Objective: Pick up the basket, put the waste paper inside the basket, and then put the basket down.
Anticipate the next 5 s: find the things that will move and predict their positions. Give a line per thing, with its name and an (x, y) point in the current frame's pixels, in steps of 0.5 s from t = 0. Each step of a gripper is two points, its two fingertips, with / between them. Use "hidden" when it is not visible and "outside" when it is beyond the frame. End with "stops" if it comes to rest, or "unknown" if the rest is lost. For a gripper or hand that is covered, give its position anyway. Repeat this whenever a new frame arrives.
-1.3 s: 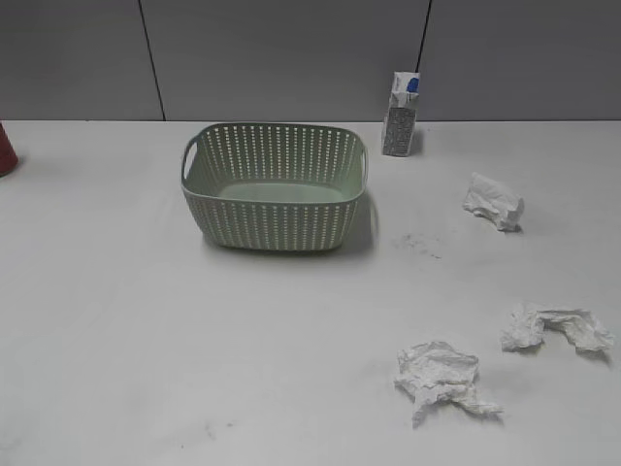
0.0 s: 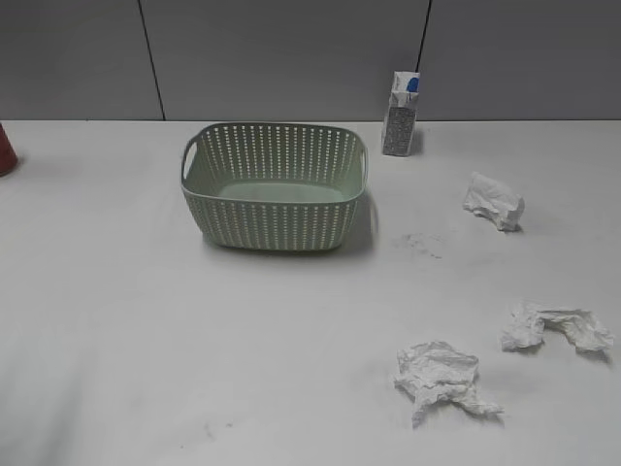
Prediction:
green perforated basket: (275, 186) (275, 186) (275, 186) (275, 186) (272, 198) (240, 207) (198, 266) stops
small crumpled white paper: (494, 202) (494, 202) (494, 202) (494, 202) (494, 202) (494, 202) (494, 202) (494, 202) (494, 202) (477, 172) (431, 90)
robot's left gripper: outside (34, 117)/(95, 123) (163, 146)/(210, 148) (185, 190)/(223, 190) (200, 199)/(201, 199) (161, 202)/(161, 202) (106, 272)/(106, 272) (106, 275)/(106, 275) (110, 275)/(110, 275) (112, 275)/(112, 275) (107, 274)/(107, 274)
robot's right gripper: outside outside outside outside outside outside outside (561, 160)/(612, 153) (487, 194)/(526, 185) (496, 211)/(498, 211) (449, 101)/(450, 100)

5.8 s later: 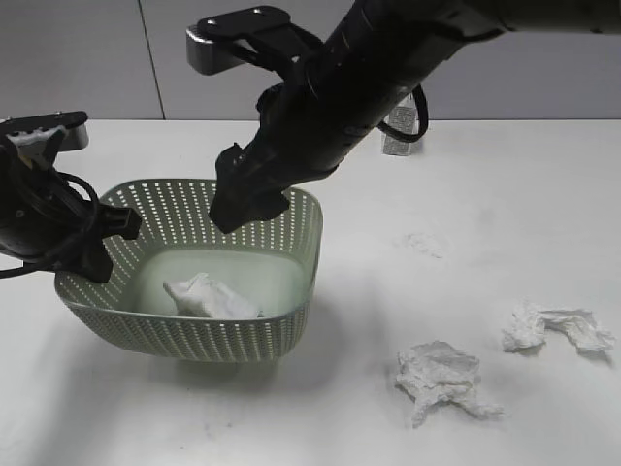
small crumpled white paper: (212, 301) (201, 314) (200, 314) (200, 314) (200, 313) (201, 313) (199, 311) (196, 310) stops
long crumpled white paper: (557, 327) (557, 327) (562, 333) (529, 308) (402, 205) (293, 163) (250, 239) (234, 263) stops
wide crumpled white paper: (442, 380) (442, 380) (442, 380) (442, 380) (442, 380) (442, 380) (442, 380) (442, 380) (440, 377) (412, 361) (335, 326)
robot's right gripper: (221, 220)/(266, 185) (413, 171)/(458, 156) (519, 304)/(569, 298) (533, 323)/(553, 320) (481, 212)/(484, 211) (247, 120)/(251, 119) (216, 178)/(271, 151) (396, 218)/(445, 194) (423, 387)/(467, 360) (437, 361)/(438, 360) (357, 158)/(359, 158)

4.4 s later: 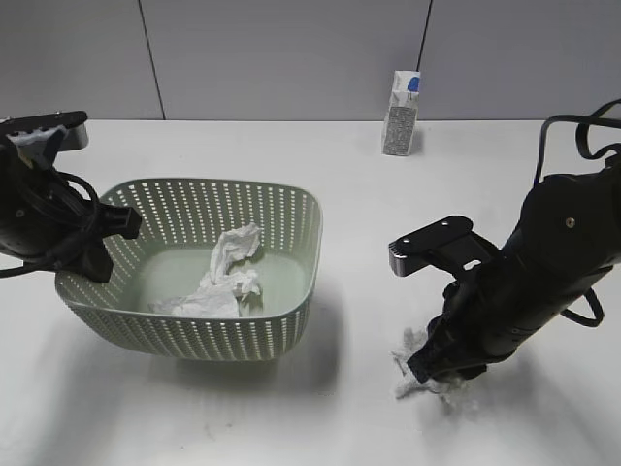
green perforated basket: (194, 269) (194, 270) (193, 270) (193, 271) (195, 268) (210, 246) (253, 189) (252, 204) stops
small crumpled white paper: (196, 310) (194, 310) (192, 310) (190, 311) (192, 308) (208, 285) (252, 217) (249, 223) stops
long crumpled white paper: (234, 263) (232, 262) (231, 261) (229, 259) (231, 257) (243, 236) (272, 182) (265, 198) stops
wide crumpled white paper: (434, 371) (356, 336) (279, 301) (202, 265) (201, 262) (214, 243) (248, 187) (243, 200) stops
robot's left gripper: (105, 274)/(105, 274) (105, 274)/(105, 274) (105, 274)/(105, 274) (104, 275)/(104, 275) (104, 275)/(104, 275) (119, 259)/(120, 259) (171, 209)/(171, 209) (159, 208)/(195, 203) (117, 164)/(179, 158) outside/(6, 61) outside
robot's right gripper: (432, 370)/(443, 362) (401, 236)/(402, 235) (208, 163)/(217, 158) (216, 175)/(268, 146) (512, 143)/(562, 132) outside outside outside outside outside outside

